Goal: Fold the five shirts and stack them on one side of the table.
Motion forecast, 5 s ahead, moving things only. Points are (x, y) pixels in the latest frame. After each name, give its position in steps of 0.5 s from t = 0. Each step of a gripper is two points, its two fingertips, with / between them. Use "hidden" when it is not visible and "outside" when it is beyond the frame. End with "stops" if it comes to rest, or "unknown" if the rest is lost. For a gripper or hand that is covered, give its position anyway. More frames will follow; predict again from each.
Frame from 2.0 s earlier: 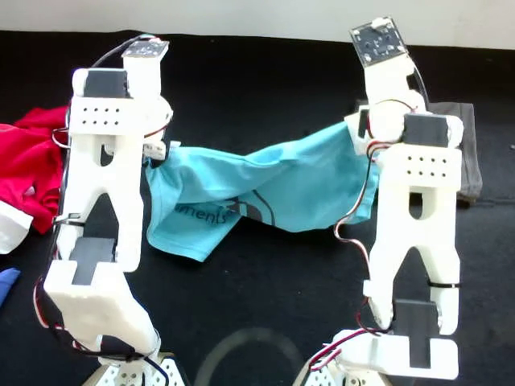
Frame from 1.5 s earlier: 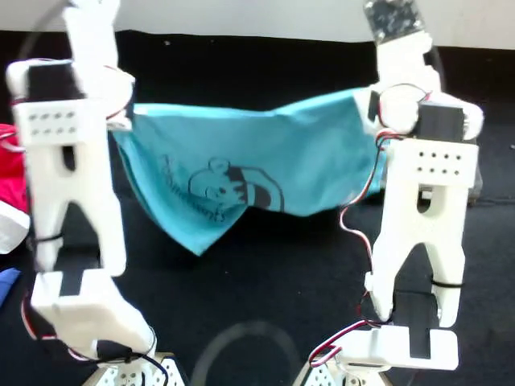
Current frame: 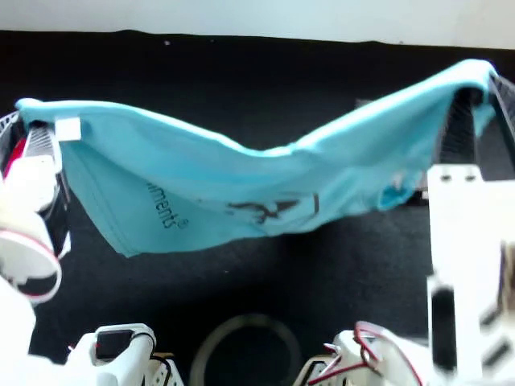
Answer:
turquoise printed T-shirt: (256, 174) (269, 213) (272, 250) (264, 238) (251, 194) (243, 169) (247, 185) (250, 201) (250, 209) (255, 219) (258, 226)
left gripper: (37, 121)/(21, 113) (19, 168)/(5, 162) (17, 207)/(1, 206) (44, 190)/(29, 192) (83, 143)/(73, 145) (103, 110)/(96, 113) (115, 140)/(107, 143) (126, 170)/(119, 172) (117, 170)/(109, 173) (117, 210)/(110, 212) (126, 253)/(119, 254)
right gripper: (467, 89)/(492, 77) (493, 161)/(512, 151) (503, 206)/(513, 204) (460, 178)/(469, 178) (386, 110)/(395, 109) (346, 77)/(354, 76) (334, 108)/(342, 106) (322, 138)/(329, 137) (338, 138)/(345, 138) (347, 193)/(354, 193) (347, 249)/(354, 249)

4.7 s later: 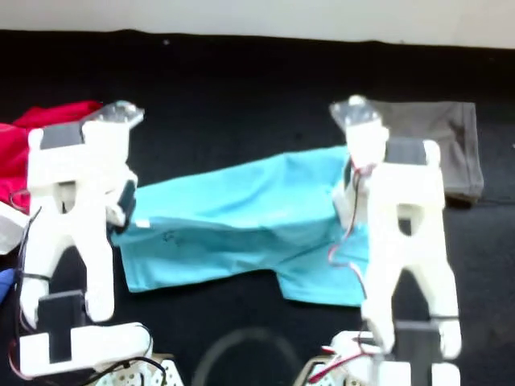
turquoise printed T-shirt: (257, 224) (258, 228) (258, 229) (258, 230) (257, 230) (257, 231) (255, 226) (251, 212) stops
left gripper: (120, 232)/(113, 234) (130, 266)/(123, 268) (133, 273)/(126, 274) (137, 275)/(125, 274) (146, 263)/(122, 260) (145, 237)/(123, 236) (143, 208)/(125, 208) (137, 179)/(124, 179) (121, 172)/(107, 173) (123, 209)/(109, 209) (131, 245)/(120, 246)
right gripper: (348, 224)/(355, 224) (346, 266)/(353, 266) (354, 278)/(362, 278) (347, 286)/(358, 287) (342, 270)/(359, 270) (339, 227)/(356, 227) (335, 202)/(349, 202) (330, 192)/(340, 191) (332, 176)/(348, 175) (327, 198)/(346, 197) (319, 242)/(337, 239)

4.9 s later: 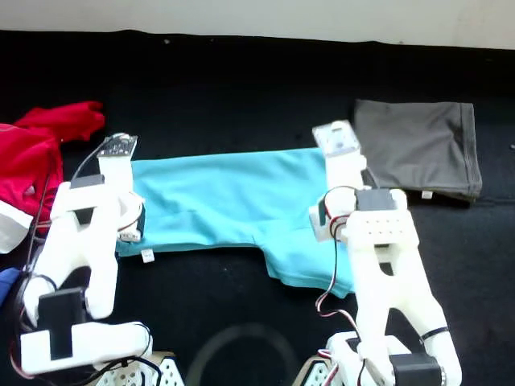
turquoise printed T-shirt: (249, 209) (249, 209) (249, 209) (249, 209) (248, 208) (247, 207) (242, 203) (236, 198) (233, 195) stops
right gripper: (324, 236)/(343, 234) (298, 264)/(315, 259) (291, 268)/(308, 264) (299, 269)/(316, 265) (303, 272)/(315, 269) (307, 275)/(313, 273) (300, 242)/(306, 240) (293, 209)/(299, 207) (298, 169)/(304, 166) (319, 159)/(327, 158) (236, 187)/(248, 185)

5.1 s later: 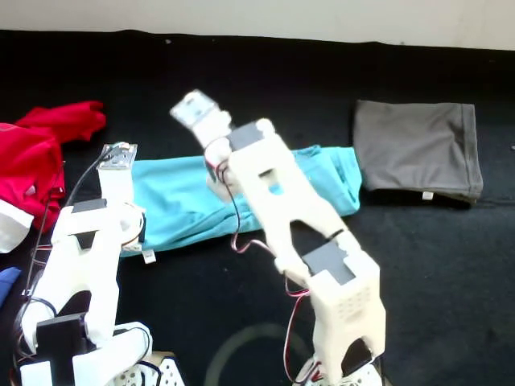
left gripper: (133, 249)/(121, 251) (133, 249)/(121, 251) (133, 249)/(121, 251) (133, 249)/(121, 251) (133, 244)/(118, 246) (123, 220)/(108, 221) (121, 216)/(106, 216) (127, 217)/(106, 216) stops
right gripper: (220, 193)/(233, 191) (228, 218)/(237, 215) (227, 226)/(235, 223) (225, 238)/(233, 235) (254, 202)/(267, 198) (267, 206)/(281, 203) (262, 200)/(275, 197) (256, 200)/(270, 197) (263, 181)/(277, 178) (249, 194)/(262, 192) (249, 190)/(261, 188)

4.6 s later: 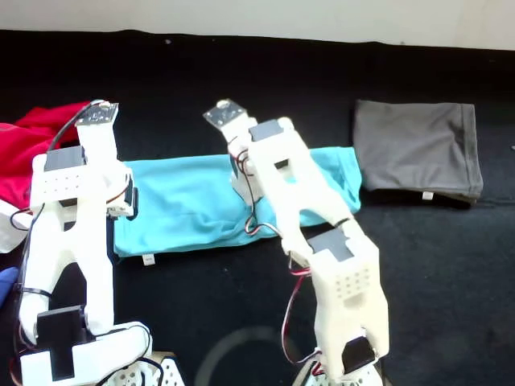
turquoise printed T-shirt: (234, 199) (234, 199) (234, 199) (234, 199) (234, 199) (214, 201) (185, 205) (216, 201) (243, 197) (249, 197) (249, 199)
left gripper: (132, 219)/(106, 217) (130, 217)/(104, 216) (128, 215)/(102, 216) (126, 210)/(97, 215) (133, 213)/(105, 218) (112, 215)/(97, 217) (77, 218)/(69, 220) (167, 194)/(159, 194) (266, 184)/(259, 182) (297, 183)/(287, 179) (299, 172)/(281, 168)
right gripper: (245, 199)/(257, 197) (250, 187)/(262, 185) (255, 176)/(266, 174) (270, 177)/(282, 175) (289, 200)/(302, 197) (304, 215)/(317, 213) (320, 234)/(333, 232) (354, 283)/(367, 285) (358, 294)/(371, 296) stops

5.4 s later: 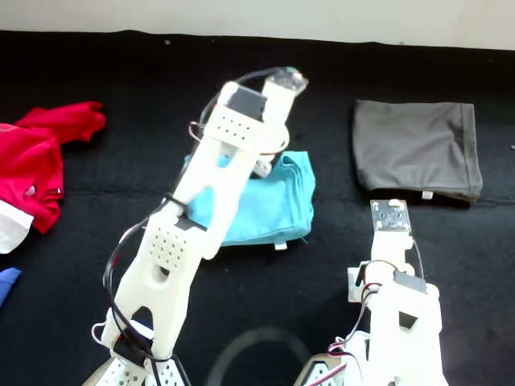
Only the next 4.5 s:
left gripper: (271, 170)/(257, 174) (297, 164)/(286, 162) (296, 179)/(284, 178) (310, 196)/(299, 194) (316, 192)/(304, 189) (266, 199)/(251, 198) (203, 210)/(186, 211) (146, 222)/(126, 225) (132, 226)/(112, 229) (124, 228)/(105, 231)
right gripper: (358, 294)/(371, 296) (358, 294)/(371, 296) (358, 294)/(371, 296) (358, 294)/(371, 296) (358, 294)/(371, 296) (341, 258)/(356, 261) (319, 213)/(337, 217) (295, 178)/(318, 182) (285, 180)/(309, 185) (280, 182)/(304, 187)

